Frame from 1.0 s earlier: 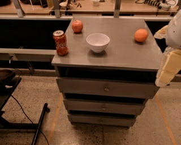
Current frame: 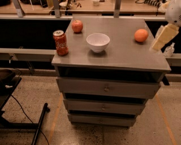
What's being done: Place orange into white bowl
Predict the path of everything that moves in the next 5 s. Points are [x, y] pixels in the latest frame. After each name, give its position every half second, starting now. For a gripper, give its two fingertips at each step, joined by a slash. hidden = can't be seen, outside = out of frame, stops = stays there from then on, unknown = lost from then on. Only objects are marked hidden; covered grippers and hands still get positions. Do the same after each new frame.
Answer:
orange: [141, 35] [141, 35] [141, 35] [141, 35] [141, 35] [141, 35] [142, 34] [141, 29] [136, 17] [119, 21] [108, 24]
robot gripper: [152, 50]/[159, 10] [151, 39]/[165, 2] [147, 31]/[164, 3] [143, 31]/[162, 7] [137, 35]/[156, 16] [135, 38]/[150, 23] [135, 37]/[144, 27] [136, 33]/[139, 26] [131, 23]/[134, 14] [115, 27]/[116, 17] [105, 31]/[105, 20]

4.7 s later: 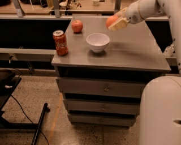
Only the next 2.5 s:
orange: [113, 23] [106, 25] [102, 26] [99, 33] [98, 40] [100, 42]
robot gripper: [109, 29]/[110, 18] [103, 32]/[103, 21] [100, 34]/[100, 22] [99, 36]/[100, 19] [102, 39]/[104, 14] [104, 40]/[105, 12]

